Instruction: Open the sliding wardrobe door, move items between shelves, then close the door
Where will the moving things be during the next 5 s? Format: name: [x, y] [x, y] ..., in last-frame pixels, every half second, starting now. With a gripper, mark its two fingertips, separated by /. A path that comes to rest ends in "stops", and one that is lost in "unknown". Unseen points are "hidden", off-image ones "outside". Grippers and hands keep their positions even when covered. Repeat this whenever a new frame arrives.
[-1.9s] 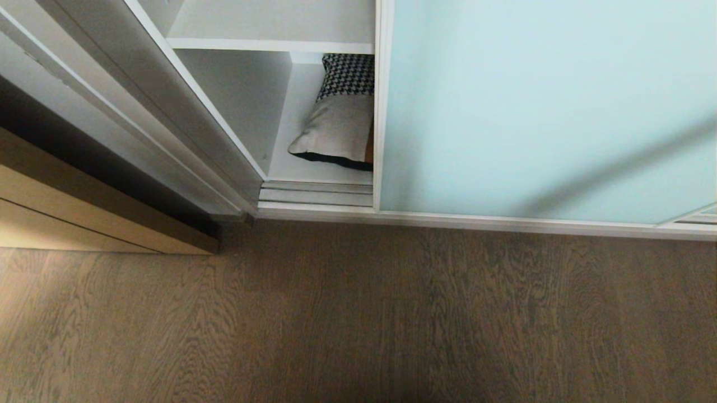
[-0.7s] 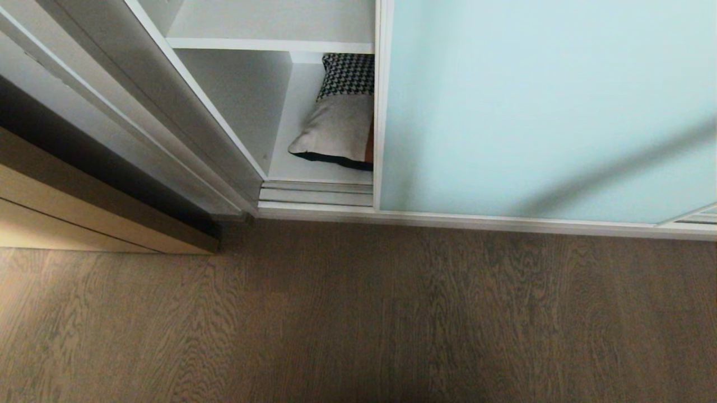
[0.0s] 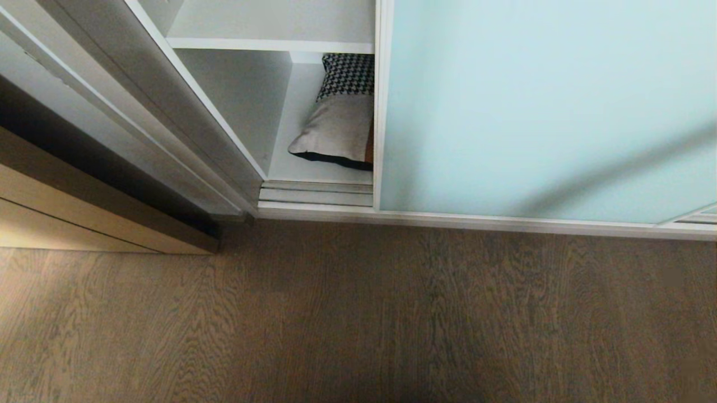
pale blue sliding wardrobe door: [546, 109] [546, 109] [546, 109] [543, 109] [537, 108] [515, 105] [490, 102] [465, 99] [445, 97] [432, 95] [425, 94]

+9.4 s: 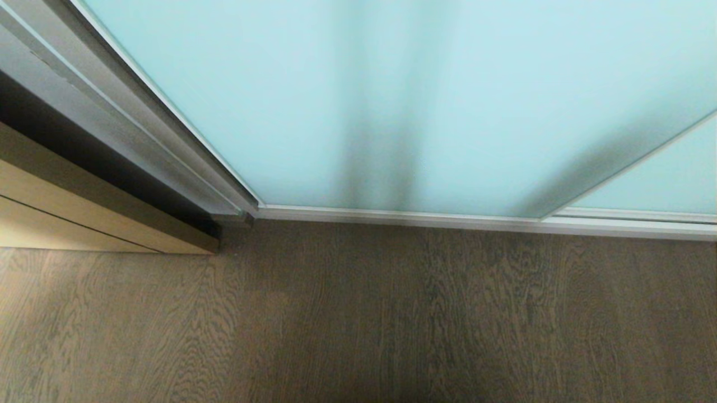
pale blue sliding wardrobe door: [422, 94] [422, 94] [422, 94] [422, 94] [422, 94] [423, 94] [427, 93] [432, 93] [437, 94] [456, 96] [484, 99]

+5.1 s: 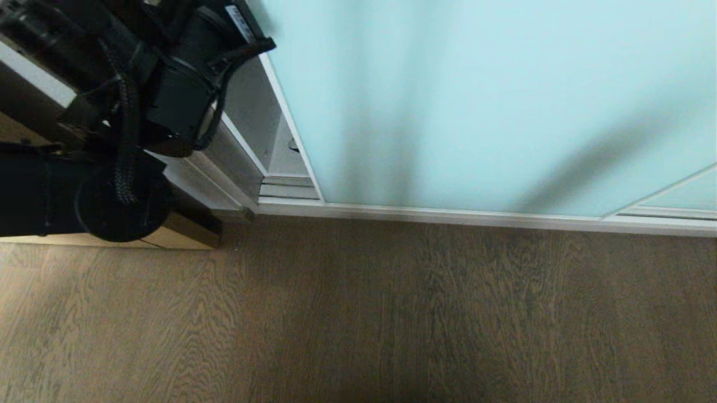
pale blue sliding wardrobe door: [492, 100] [547, 107] [596, 118] [625, 137] [648, 159] [660, 178] [667, 187] [670, 190] stops
robot's left gripper: outside [338, 4]/[339, 4] outside [40, 114]/[42, 114] outside outside outside stops

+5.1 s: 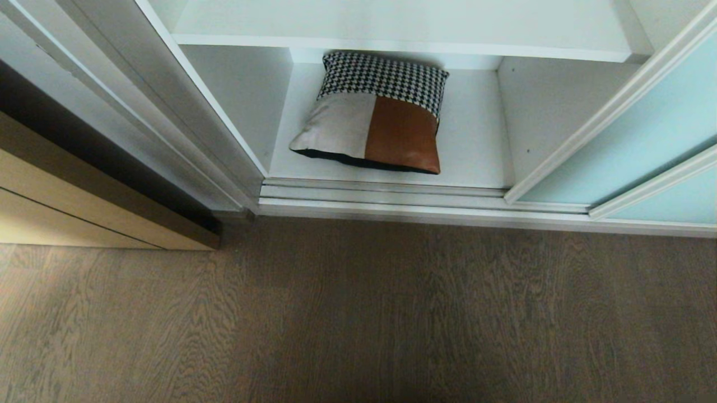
pale blue sliding wardrobe door: [673, 194] [672, 193] [670, 191] [670, 203] [670, 220] stops
robot's left gripper: outside outside outside outside outside outside outside [127, 308]/[128, 307] [237, 256]/[237, 256] [276, 235]/[285, 230] [284, 221]/[302, 206]

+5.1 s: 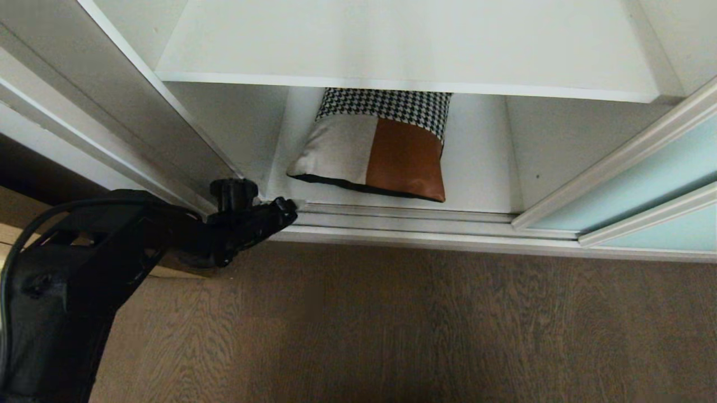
robot's left gripper: [285, 218]/[303, 201] [285, 189]/[302, 168] [300, 191]/[315, 172] [298, 183]/[317, 172] [298, 183]/[320, 179] [291, 186]/[315, 182] [281, 181]/[299, 177] [300, 179]/[300, 179] [307, 189]/[308, 188] [268, 174]/[268, 174] [90, 194]/[91, 194]

